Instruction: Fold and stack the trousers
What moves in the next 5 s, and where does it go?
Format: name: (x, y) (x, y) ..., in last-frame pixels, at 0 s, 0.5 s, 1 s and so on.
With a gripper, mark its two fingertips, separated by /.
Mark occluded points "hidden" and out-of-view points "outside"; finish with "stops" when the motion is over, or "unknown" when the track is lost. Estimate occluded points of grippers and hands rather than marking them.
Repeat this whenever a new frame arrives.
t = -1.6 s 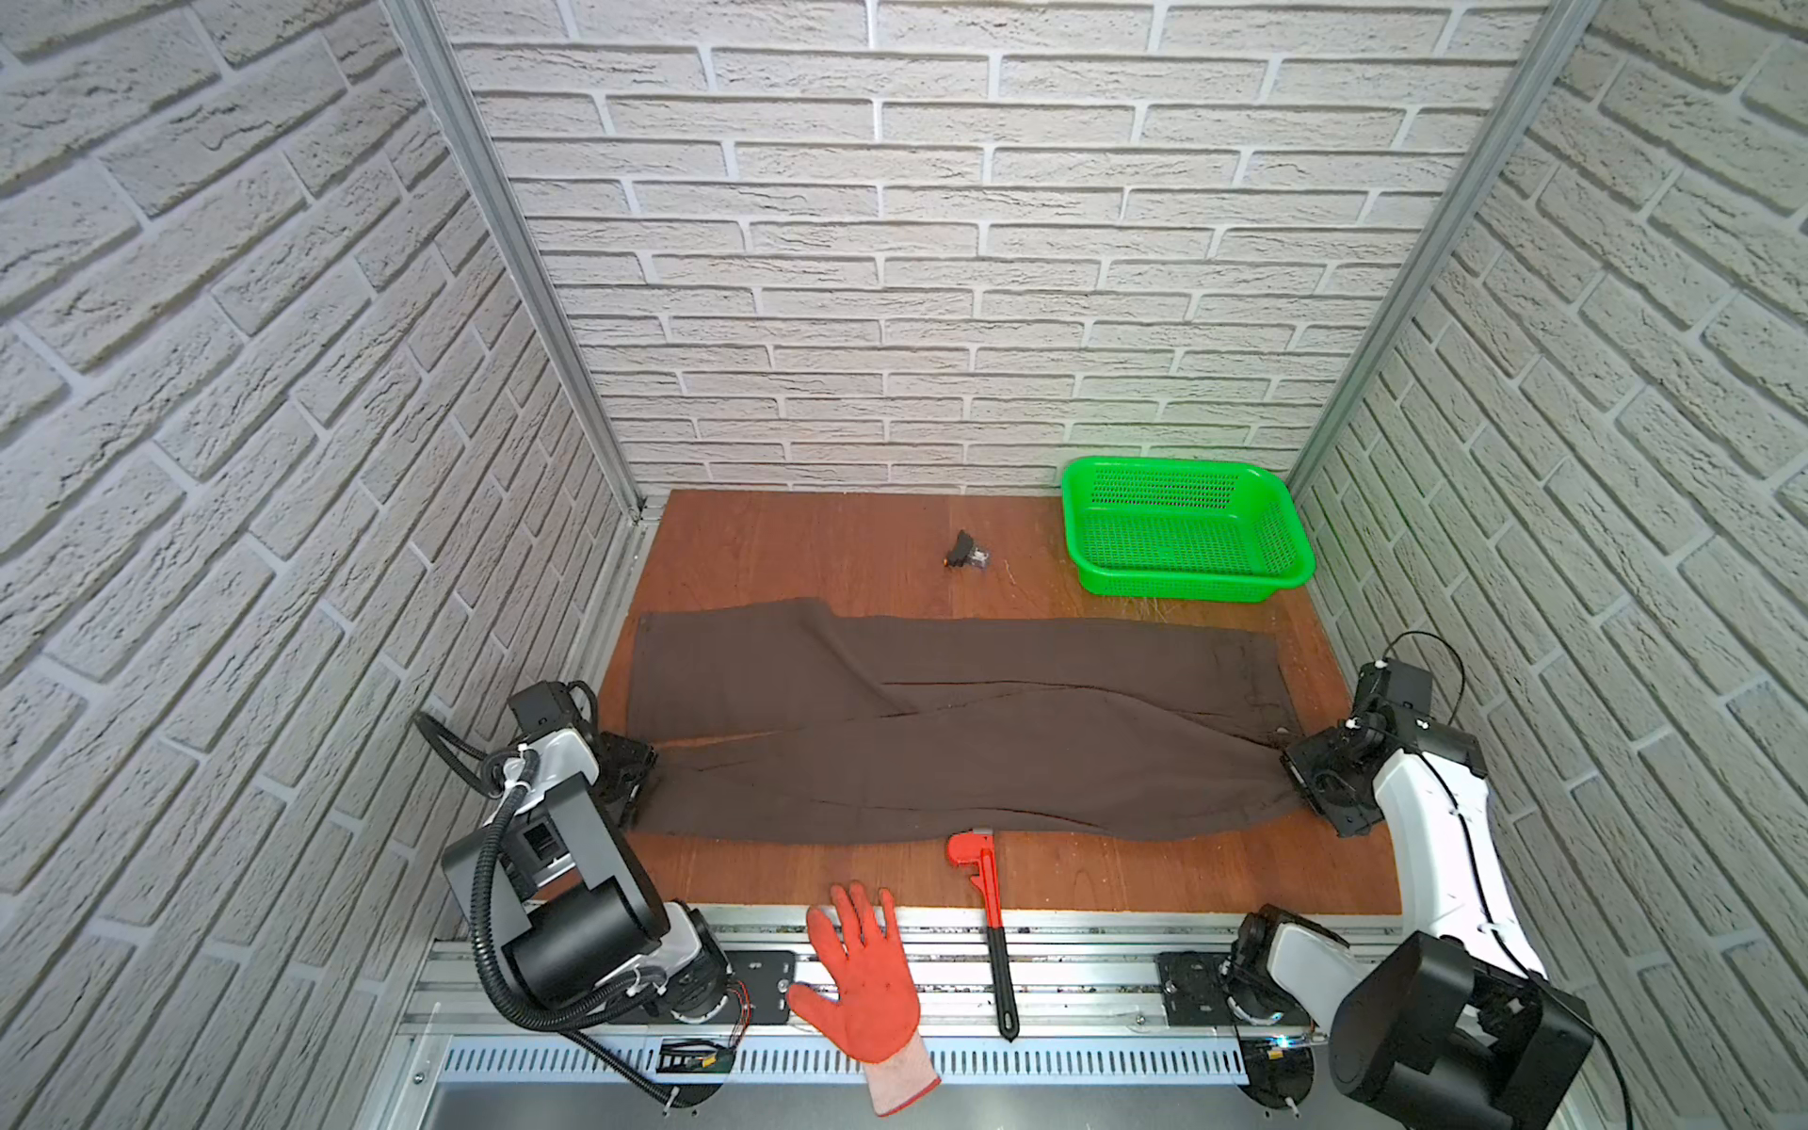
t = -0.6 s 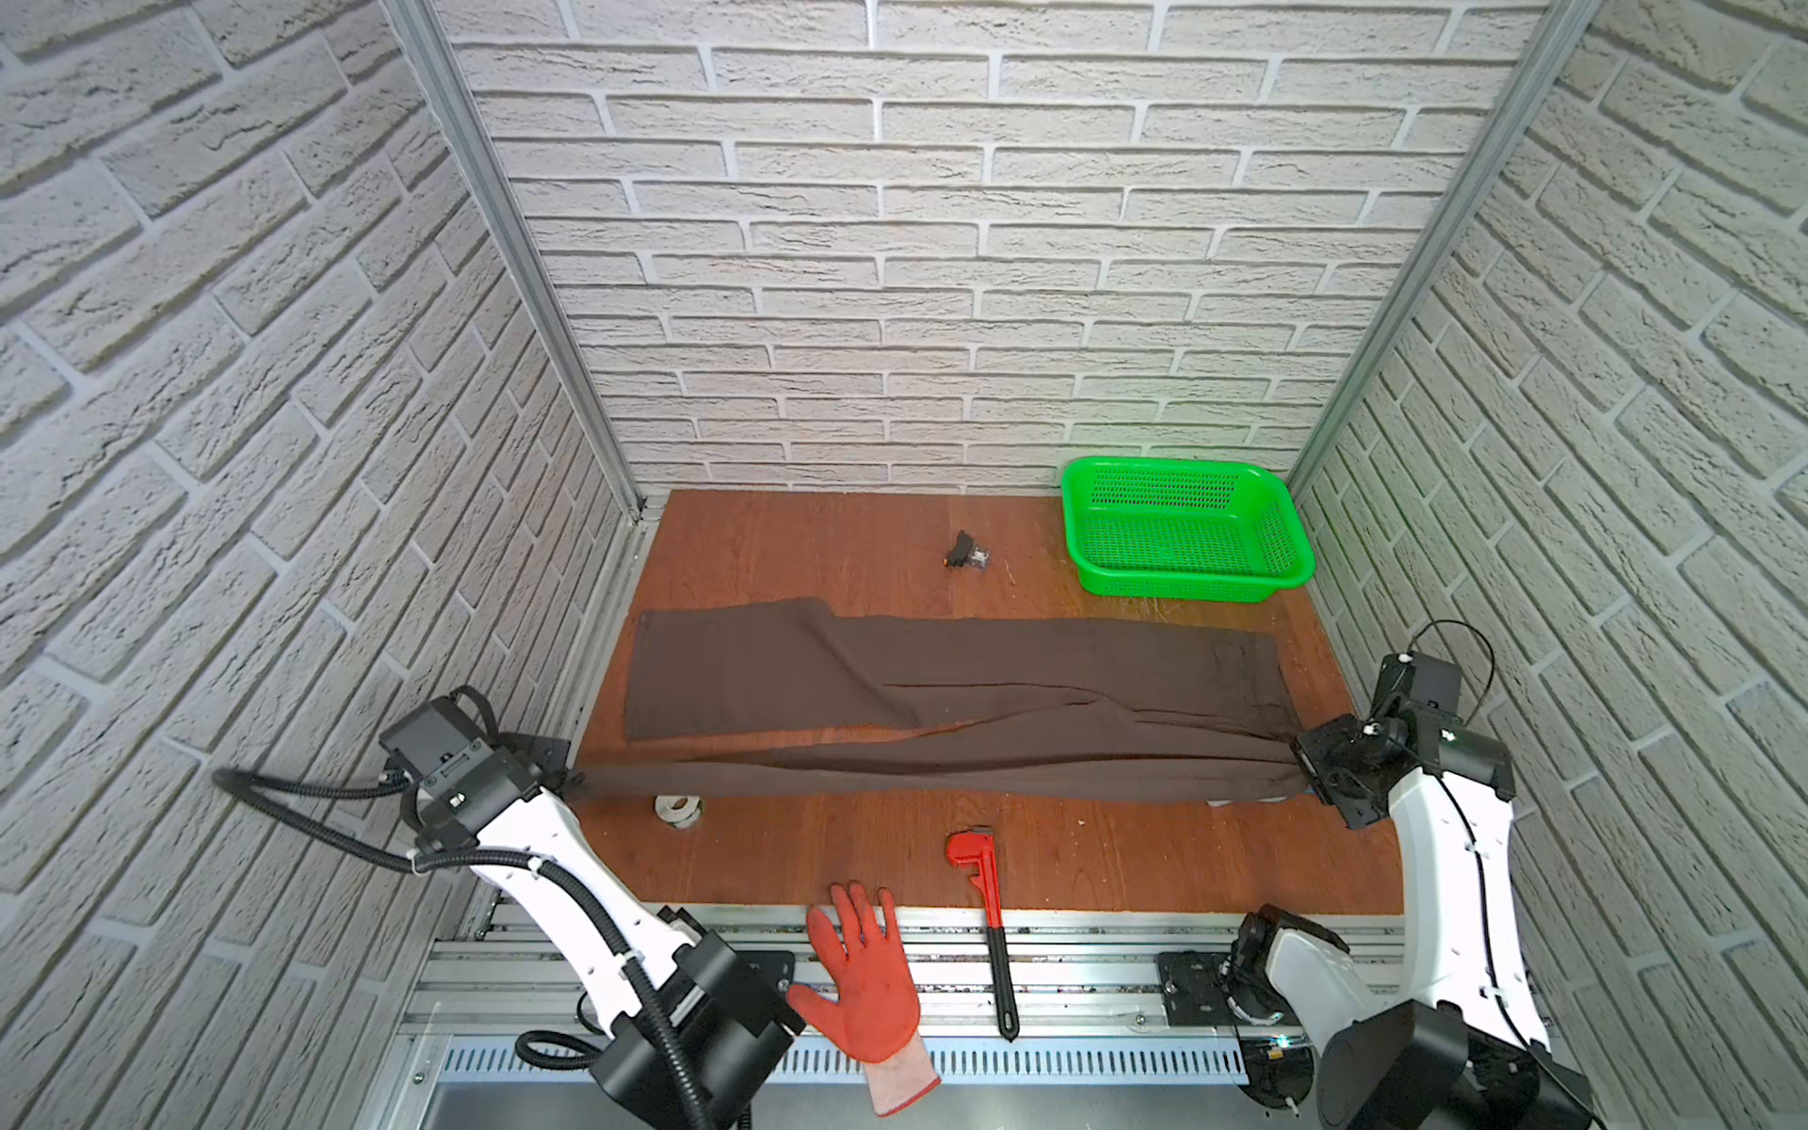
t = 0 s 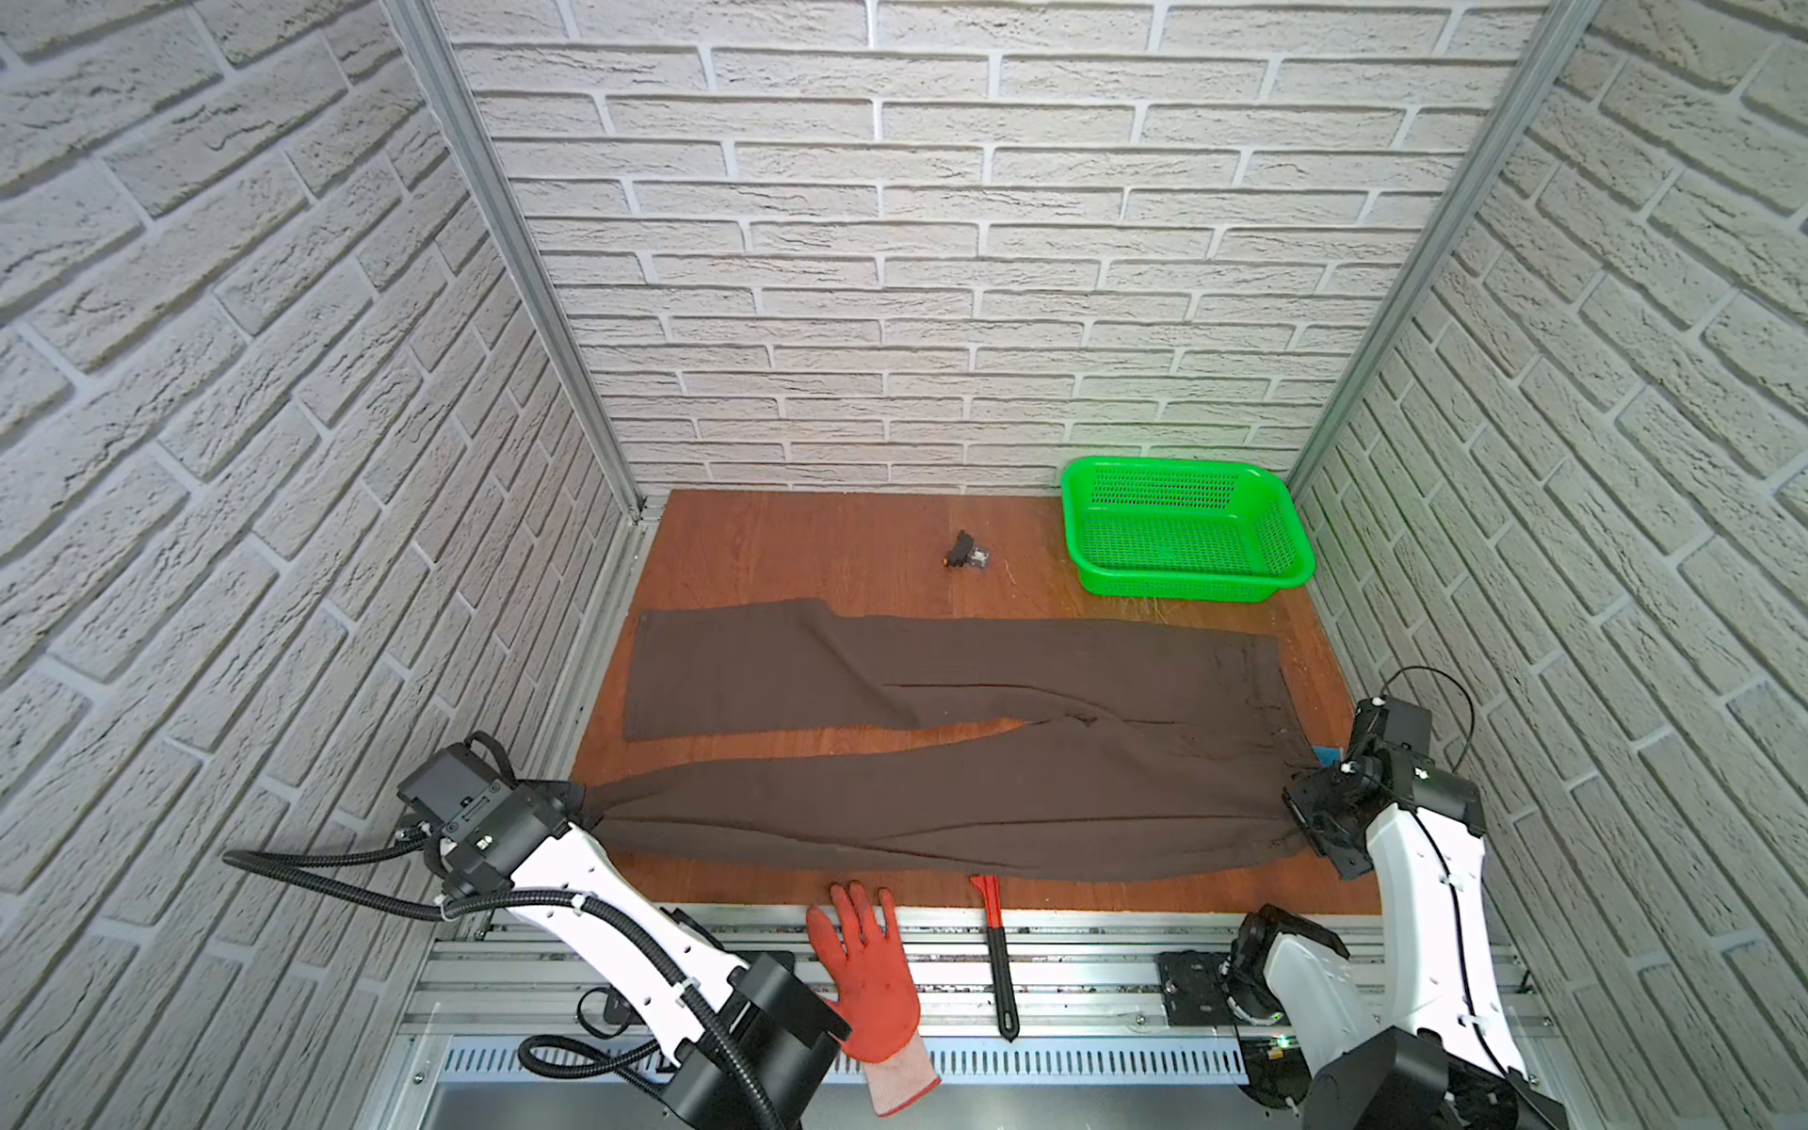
robot's left gripper: (551, 833)/(552, 829) (541, 858)/(545, 800) (648, 729)/(664, 696) (693, 704)/(702, 692) (689, 682)/(697, 674) (694, 642)/(701, 634) (685, 641)/(708, 617) (624, 711)/(654, 672) (628, 711)/(666, 665) (662, 684)/(703, 642) (666, 669)/(707, 628)
robot's right gripper: (1312, 830)/(1315, 834) (1312, 804)/(1338, 845) (1218, 705)/(1239, 729) (1170, 679)/(1180, 689) (1180, 669)/(1189, 680) (1191, 651)/(1198, 663) (1188, 638)/(1200, 658) (1231, 619)/(1253, 645) (1295, 643)/(1315, 670) (1272, 627)/(1288, 649) (1286, 613)/(1302, 633)

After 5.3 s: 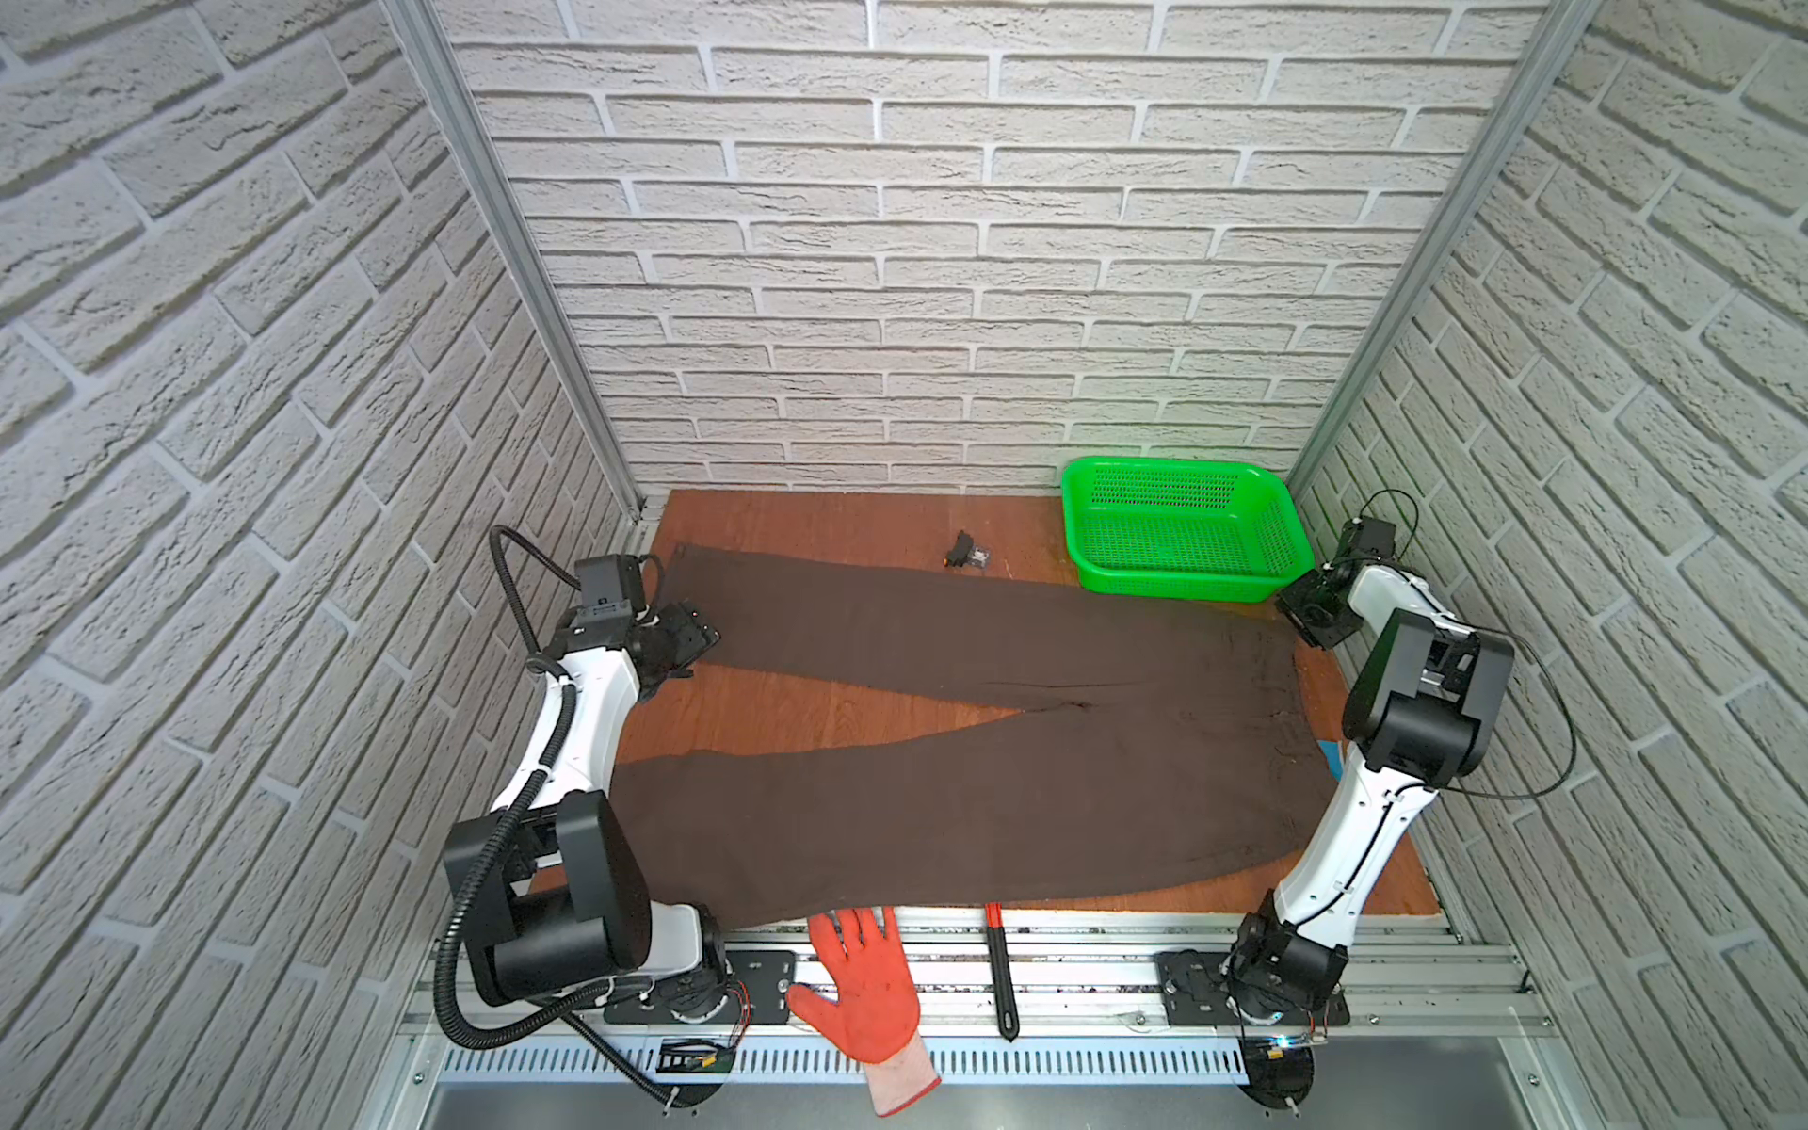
robot's left gripper: (666, 668)/(707, 627) (663, 664)/(705, 624) (656, 655)/(699, 614) (636, 631)/(680, 589) (641, 595)/(676, 555) (653, 568)/(685, 538) (669, 563)/(696, 539) (680, 550)/(694, 536) (692, 544)/(693, 543) (599, 512)/(600, 511) (570, 532)/(570, 531)
robot's right gripper: (1286, 611)/(1302, 630) (1281, 620)/(1289, 631) (1282, 631)/(1282, 632) (1310, 613)/(1310, 614) (1300, 646)/(1300, 647) (1305, 682)/(1306, 683) (1298, 693)/(1299, 694) (1295, 692)/(1295, 693) (1295, 690)/(1295, 690) (1326, 607)/(1326, 607) (1337, 607)/(1337, 608)

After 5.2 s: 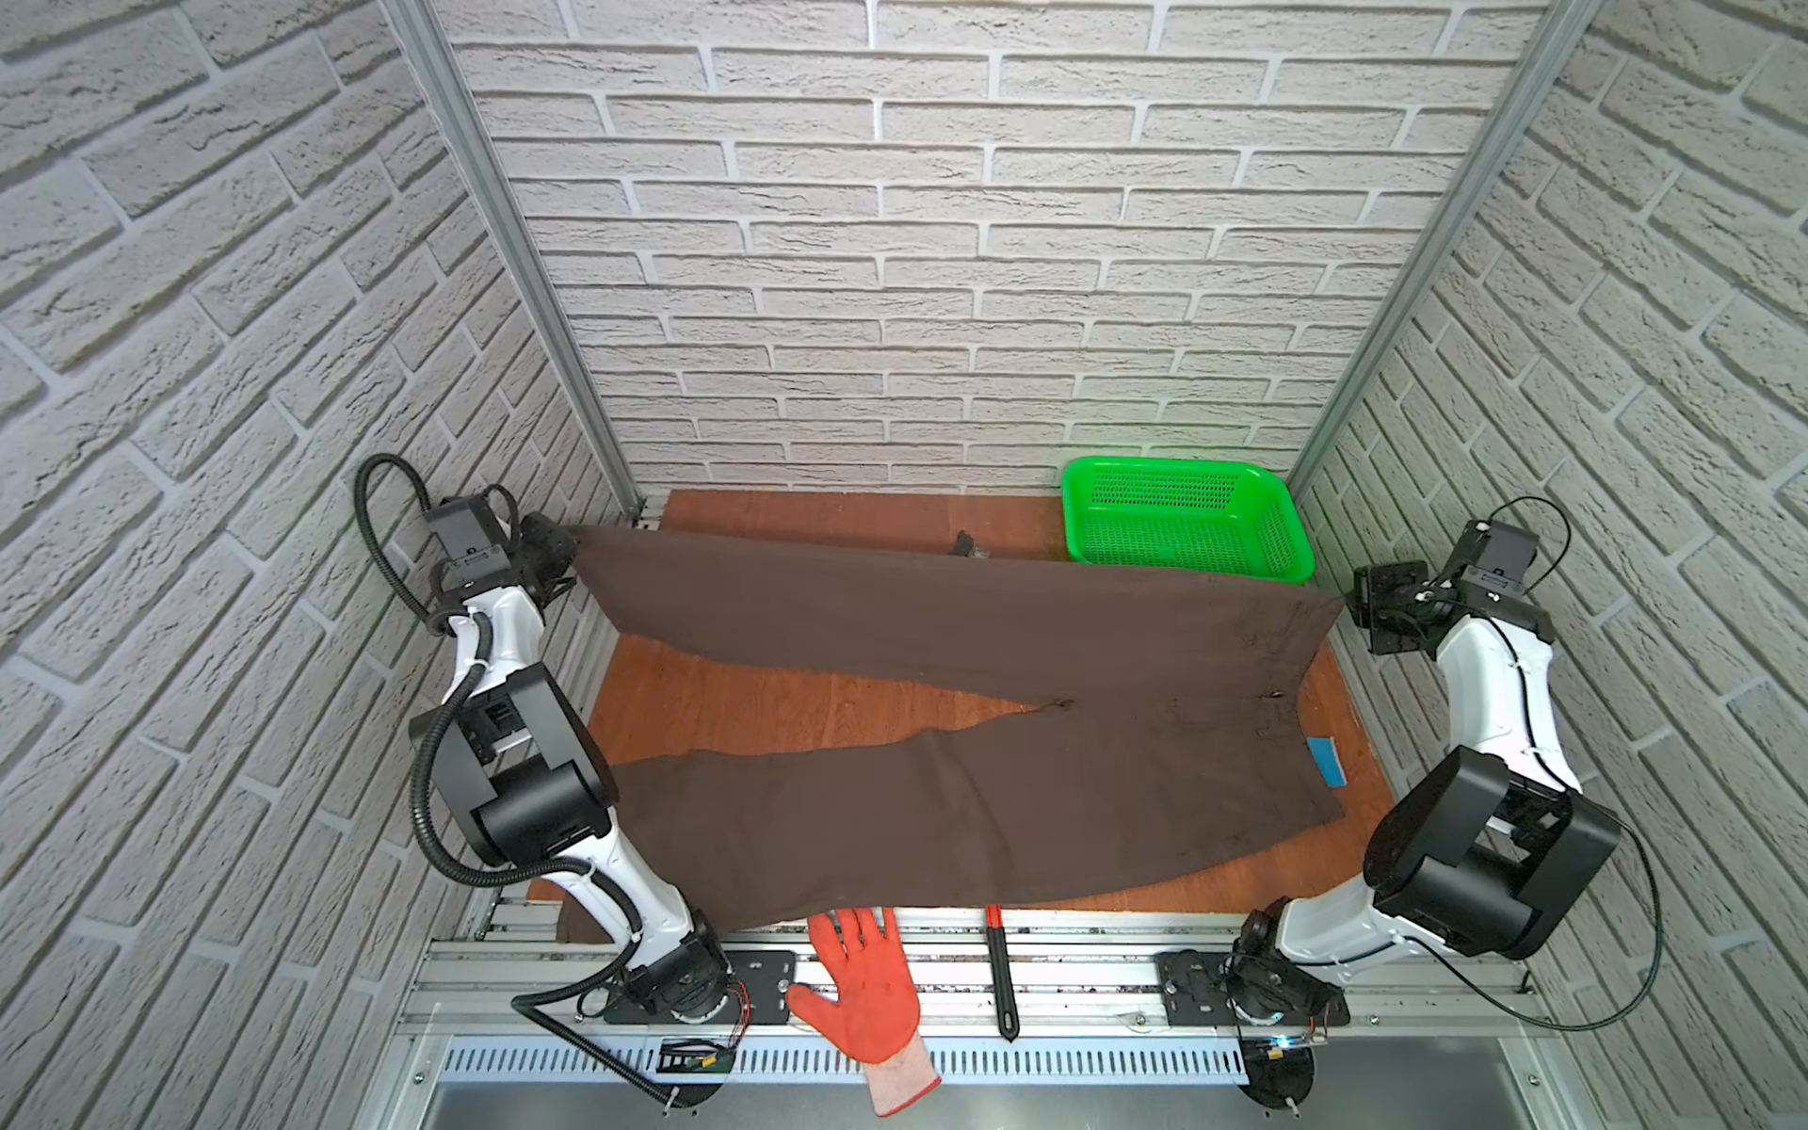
brown trousers: (955, 723) (944, 766) (949, 780) (955, 794) (960, 808) stops
robot's left gripper: (556, 538)/(556, 537) (483, 631)/(483, 630) (498, 724)/(498, 723) (523, 747)/(523, 747) (559, 761)/(559, 760) (537, 804)/(536, 803) (519, 855)/(519, 854) (523, 890)/(523, 889) (529, 905)/(520, 851) (626, 781)/(638, 735) (692, 811)/(708, 767)
robot's right gripper: (1350, 596)/(1350, 597) (1376, 650)/(1376, 650) (1390, 722)/(1390, 723) (1383, 754)/(1383, 755) (1380, 765)/(1380, 766) (1403, 762)/(1404, 763) (1411, 798)/(1411, 799) (1408, 827)/(1408, 828) (1402, 778)/(1420, 818) (1239, 720)/(1261, 743) (1133, 769)/(1151, 779)

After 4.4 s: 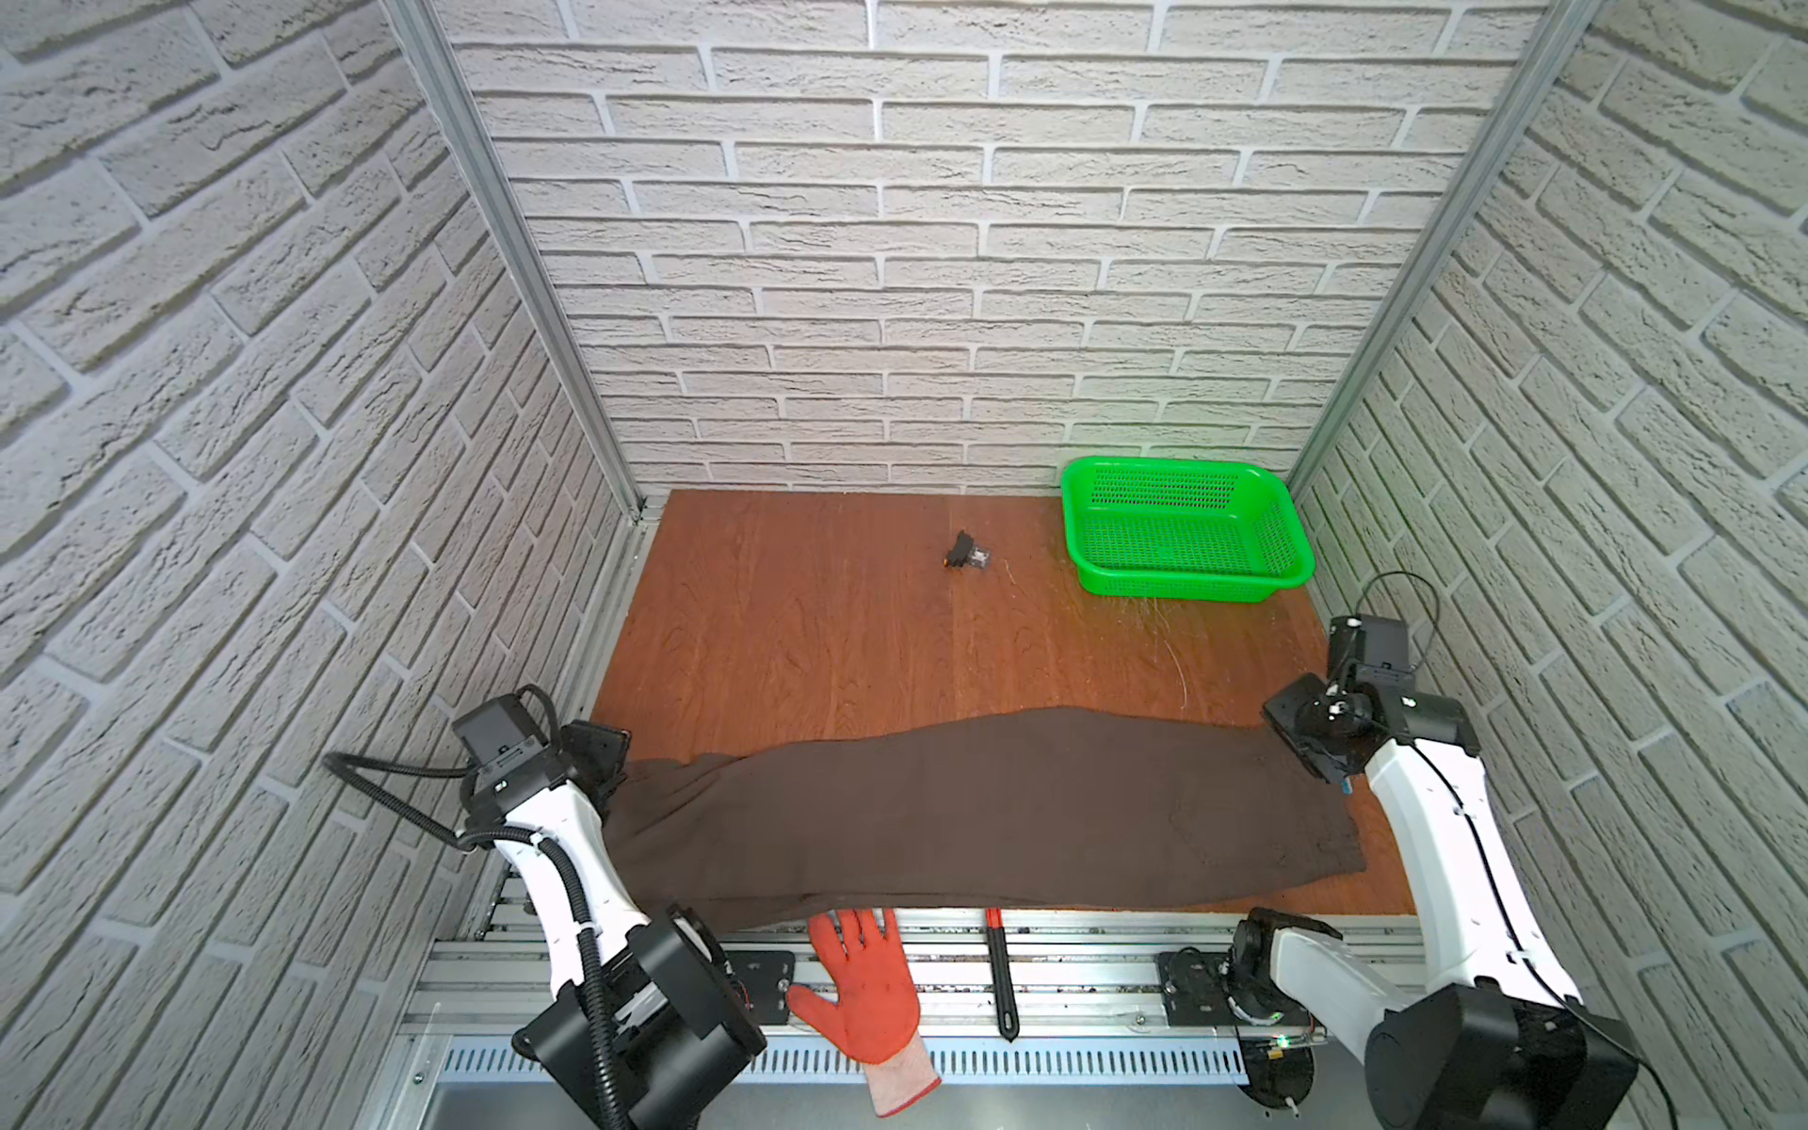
brown trousers: (972, 816) (973, 809) (974, 802) (977, 766) (975, 747) stops
robot's left gripper: (605, 787)/(614, 739) (691, 809)/(707, 766) (692, 794)/(706, 757) (690, 725)/(704, 694) (683, 694)/(709, 654) (581, 667)/(615, 629) (600, 684)/(633, 650) (623, 669)/(649, 648) (630, 663)/(631, 663) (620, 626)/(621, 625) (597, 610)/(636, 596)
robot's right gripper: (1274, 715)/(1298, 742) (1147, 763)/(1165, 774) (1115, 779)/(1125, 784) (1112, 740)/(1117, 744) (1129, 710)/(1134, 714) (1106, 716)/(1114, 720) (1124, 751)/(1127, 752) stops

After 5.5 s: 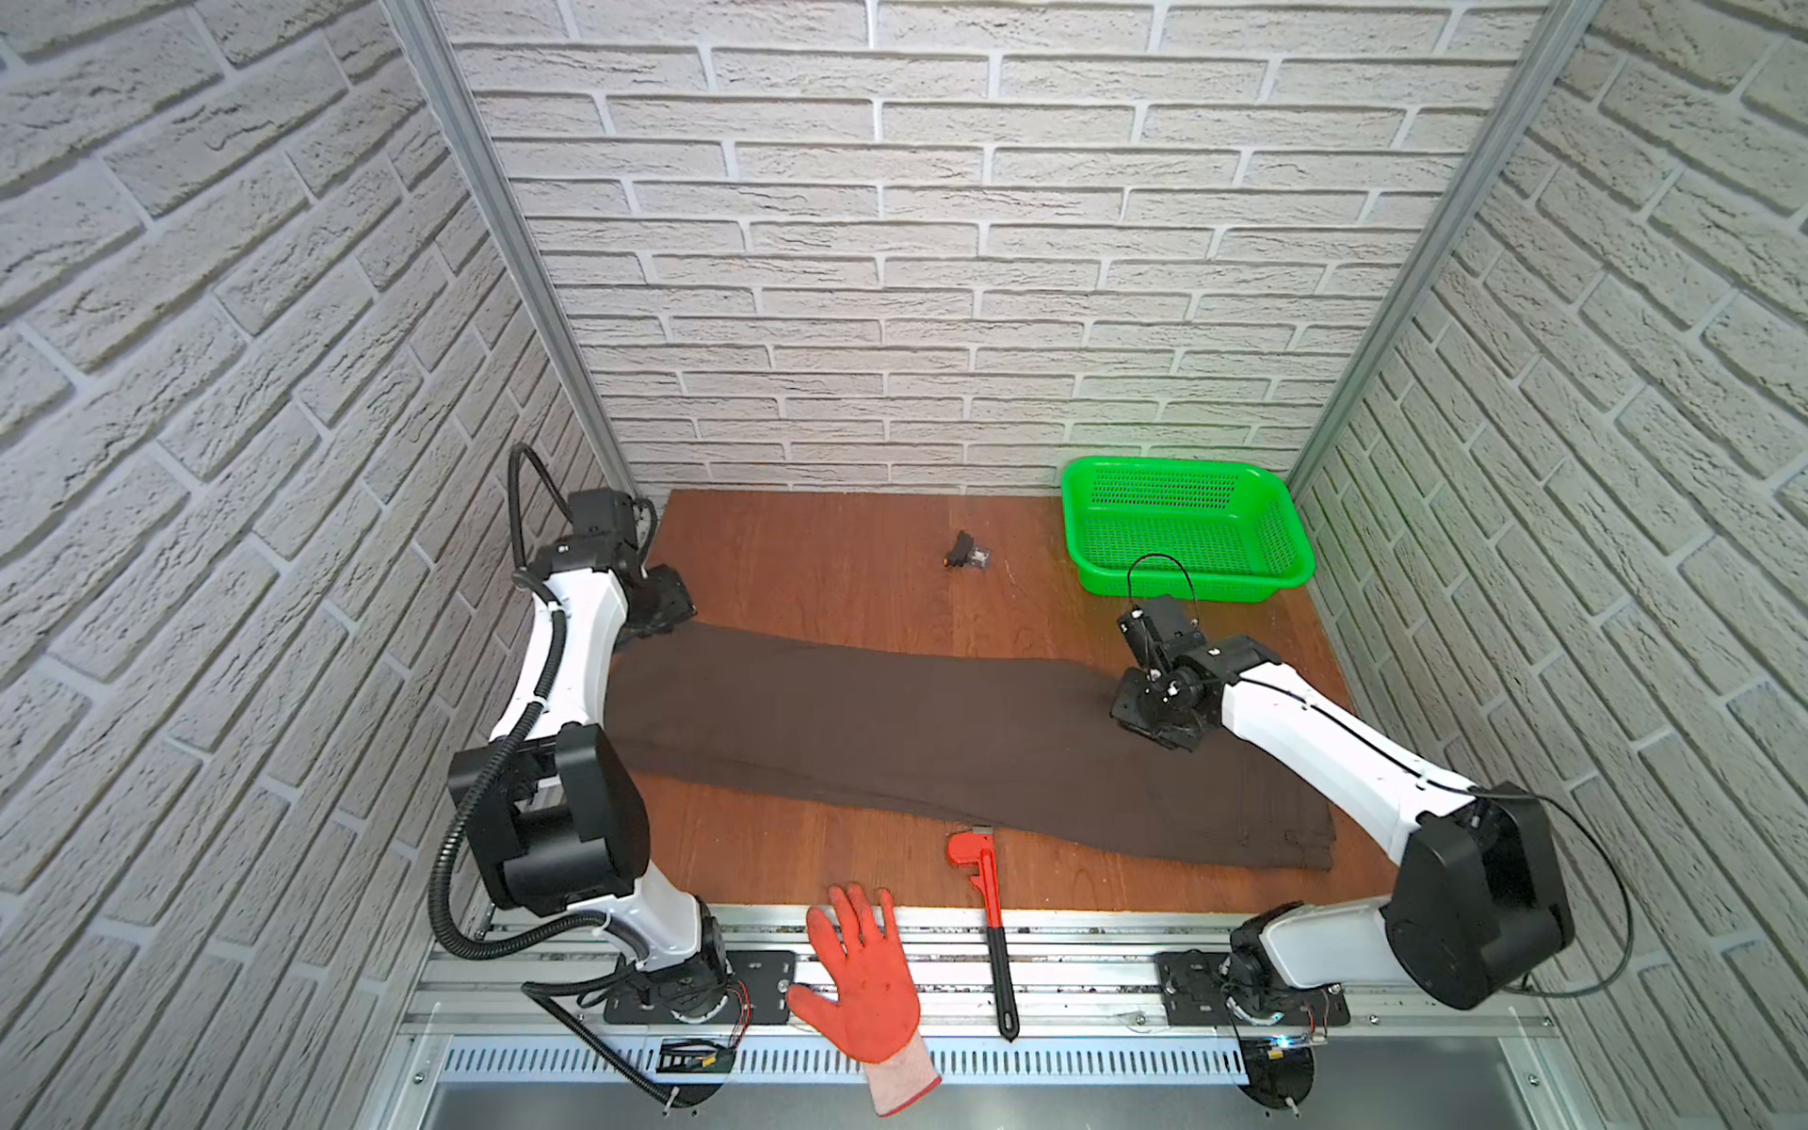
small flat blue item: hidden hidden (1331, 773) (1329, 761) (1322, 732) (1322, 732) (1322, 732) (1322, 732) hidden hidden hidden
robot's left gripper: (632, 636)/(677, 610) (678, 735)/(716, 702) (674, 757)/(706, 719) (665, 747)/(696, 709) (646, 721)/(677, 682) (634, 716)/(665, 675) (620, 720)/(652, 677) (612, 710)/(644, 667) (589, 698)/(619, 654) (574, 710)/(602, 668) (589, 743)/(608, 709)
robot's right gripper: (1129, 718)/(1148, 727) (1201, 754)/(1222, 769) (1210, 762)/(1226, 779) (1210, 747)/(1224, 760) (1211, 685)/(1224, 695) (1242, 650)/(1259, 664) (1237, 727)/(1252, 743) (1255, 717)/(1268, 735) (1219, 667)/(1235, 682) (1112, 719)/(1130, 727) (1071, 726)/(1088, 732)

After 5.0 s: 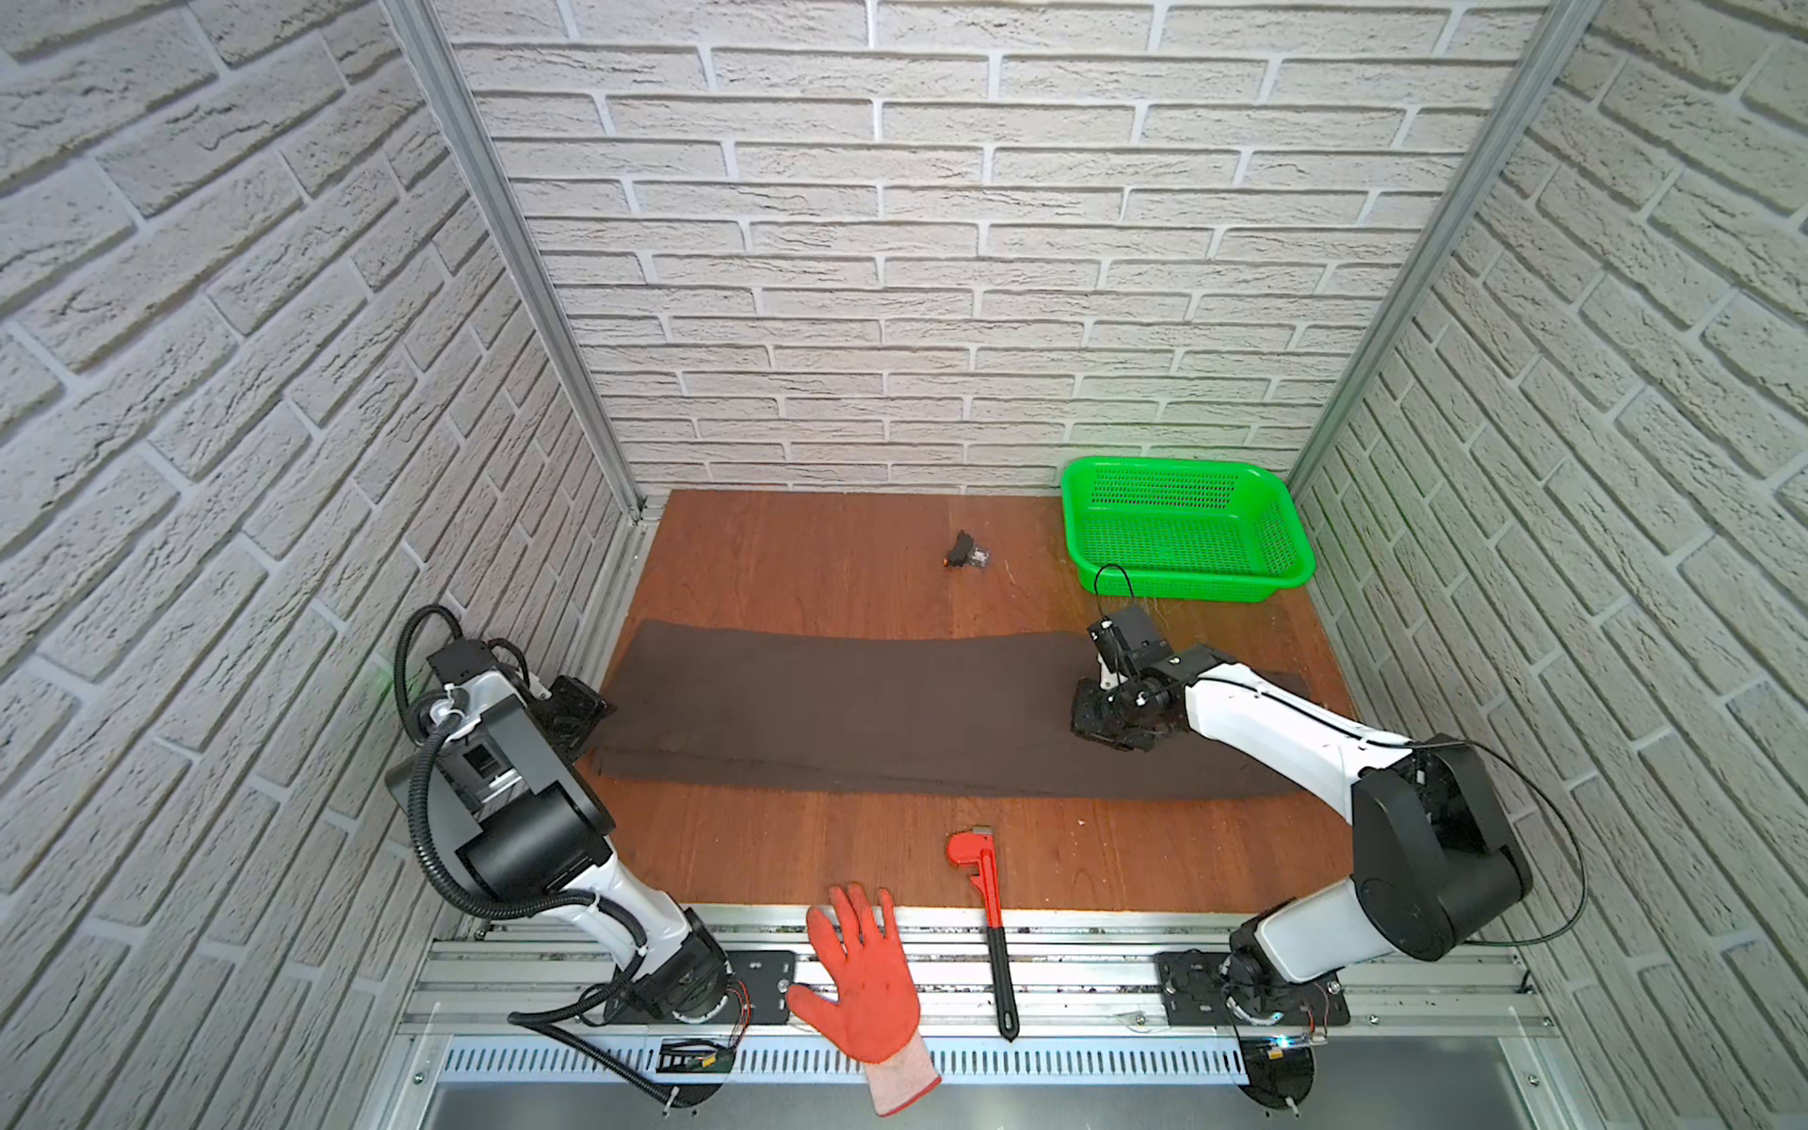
brown trousers: (955, 715) (955, 715) (955, 715) (960, 715) (989, 717) (1021, 718) (1034, 718) (1037, 718) stops
robot's left gripper: (590, 741)/(609, 708) (587, 754)/(607, 721) (606, 741)/(610, 734) (623, 686)/(623, 685) (694, 653)/(695, 652) (861, 676)/(861, 676) (916, 697)/(917, 697) (910, 676)/(911, 676) (952, 717)/(952, 717) (977, 695)/(978, 695) (975, 735)/(1006, 748)
robot's right gripper: (1072, 727)/(1089, 733) (1065, 722)/(1081, 727) (1067, 719)/(1083, 724) (1066, 720)/(1082, 725) (1007, 730)/(1022, 733) (1034, 711)/(1050, 715) (1095, 704)/(1111, 710) stops

